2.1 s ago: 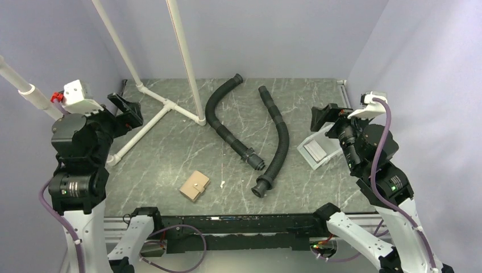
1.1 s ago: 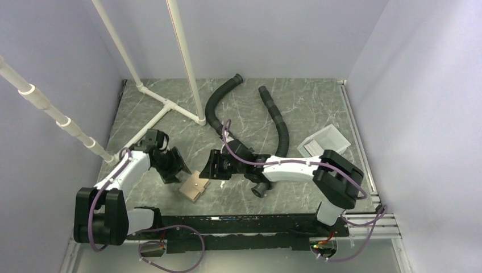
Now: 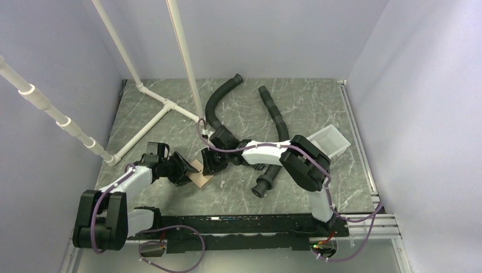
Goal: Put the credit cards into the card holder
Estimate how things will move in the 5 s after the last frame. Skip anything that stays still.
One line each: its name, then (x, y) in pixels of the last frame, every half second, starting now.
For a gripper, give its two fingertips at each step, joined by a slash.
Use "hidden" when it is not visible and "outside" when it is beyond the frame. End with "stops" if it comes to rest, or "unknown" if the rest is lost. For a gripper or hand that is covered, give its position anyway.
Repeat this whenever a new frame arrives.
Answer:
robot's left gripper: (192, 179)/(198, 171) (194, 173)/(195, 170) stops
robot's right gripper: (204, 174)/(209, 171) (202, 171)/(211, 165) (202, 170)/(211, 160) (201, 163)/(203, 160) (205, 158)/(211, 152) (201, 169)/(208, 161) (210, 160)/(210, 160) (203, 156)/(212, 151) (206, 164)/(214, 160) (204, 169)/(212, 166) (208, 169)/(214, 166)

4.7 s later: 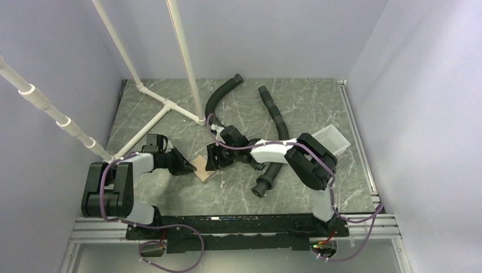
tan card holder: (203, 168) (203, 168) (205, 167) (206, 167) (205, 164) (211, 163) stops
robot's left gripper: (195, 169)/(195, 169) (196, 169)/(196, 168) (193, 170)/(198, 164) (183, 177)/(196, 165) (180, 171)/(193, 159) (184, 172)/(195, 161) (197, 169)/(200, 165) (205, 165)/(210, 161) (216, 155)/(221, 150) (226, 160)/(230, 153) (202, 150)/(217, 142)
robot's right gripper: (206, 169)/(215, 166) (209, 168)/(213, 166) (209, 168)/(218, 164) (213, 155)/(216, 154) (202, 147)/(202, 147) (215, 150)/(215, 149) (225, 155)/(226, 155) (225, 154)/(225, 154) (224, 157)/(229, 155) (225, 150)/(236, 148) (225, 150)/(240, 146)

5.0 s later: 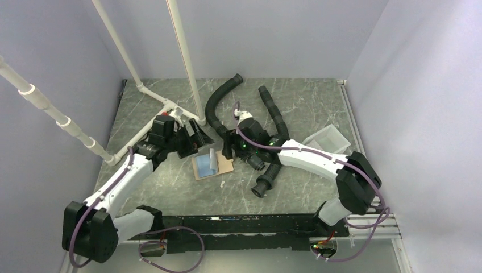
robot's left gripper: (198, 150)/(213, 141) (200, 164)/(204, 162) (204, 167)/(204, 167) (195, 165)/(205, 159) (202, 139)/(217, 135) (199, 142)/(215, 140) stops
robot's right gripper: (223, 153)/(238, 148) (213, 162)/(224, 157) (228, 163)/(231, 161) (232, 142)/(244, 138) (297, 127)/(317, 129) (316, 136)/(337, 129) (308, 141)/(324, 134) (306, 145)/(321, 139) (304, 151)/(318, 146) (305, 150)/(318, 145) (309, 149)/(314, 147)

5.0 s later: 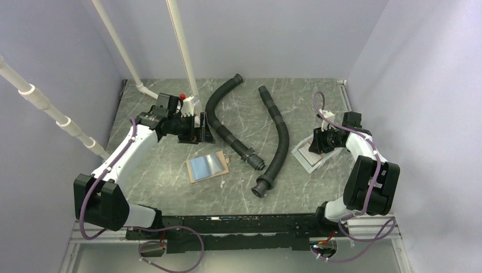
orange credit card: hidden (317, 149) hidden (279, 123) (219, 153) (216, 163) (215, 163) (214, 163) (213, 164) (210, 163) (209, 164)
robot's left gripper: (199, 142)/(215, 141) (199, 142)/(215, 141) (198, 143)/(214, 142) (191, 148)/(209, 146) (186, 168)/(202, 162) (183, 172)/(195, 167) (185, 171)/(193, 168) stops
robot's right gripper: (309, 149)/(314, 148) (316, 147)/(316, 147) (330, 132)/(330, 132) (283, 120)/(283, 120) (215, 151)/(215, 151) (214, 160)/(214, 160) (212, 162)/(212, 162) (212, 159)/(212, 159) (211, 161)/(212, 161) (207, 160)/(208, 160) (207, 161)/(207, 161)

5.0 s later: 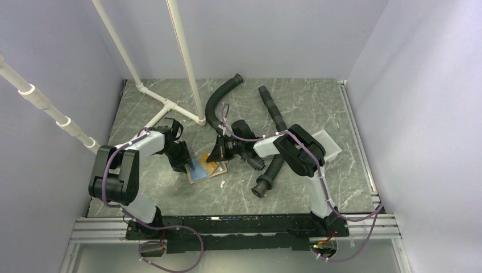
orange credit card: (209, 164) (210, 163) (211, 165) (210, 166) (207, 169) (204, 171) (202, 173) stops
robot's left gripper: (188, 172)/(194, 169) (191, 173)/(196, 170) (193, 174)/(198, 171) (193, 176)/(198, 173) (186, 180)/(199, 170) (191, 183)/(192, 182) (191, 183)/(193, 182) (192, 182)/(193, 182) (187, 183)/(192, 180) (190, 179)/(194, 176) (192, 175)/(198, 170)
robot's right gripper: (207, 161)/(207, 161) (208, 160)/(208, 160) (210, 161)/(214, 162) (209, 166)/(212, 166) (207, 170)/(209, 169) (208, 171)/(209, 171) (207, 173)/(210, 172) (201, 172)/(203, 171) (205, 172)/(209, 170) stops

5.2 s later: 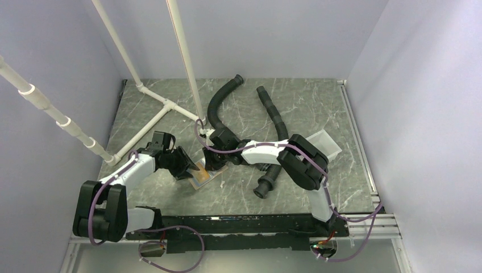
orange credit card: (200, 173) (200, 173) (200, 173) (200, 173) (200, 173) (205, 169) (209, 167) stops
robot's left gripper: (192, 175)/(198, 169) (190, 178)/(199, 169) (191, 177)/(199, 169) (192, 177)/(198, 170) (194, 174)/(199, 169) (202, 166)/(208, 160) (204, 144)/(219, 135) (202, 146)/(216, 145) stops
robot's right gripper: (206, 169)/(207, 168) (206, 169)/(209, 167) (205, 171)/(207, 170) (206, 171)/(207, 170) (206, 171)/(207, 170) (219, 149)/(225, 147) (297, 123)/(316, 127) (305, 134)/(323, 134) (302, 144)/(316, 144) (298, 150)/(310, 151) (300, 150)/(307, 150)

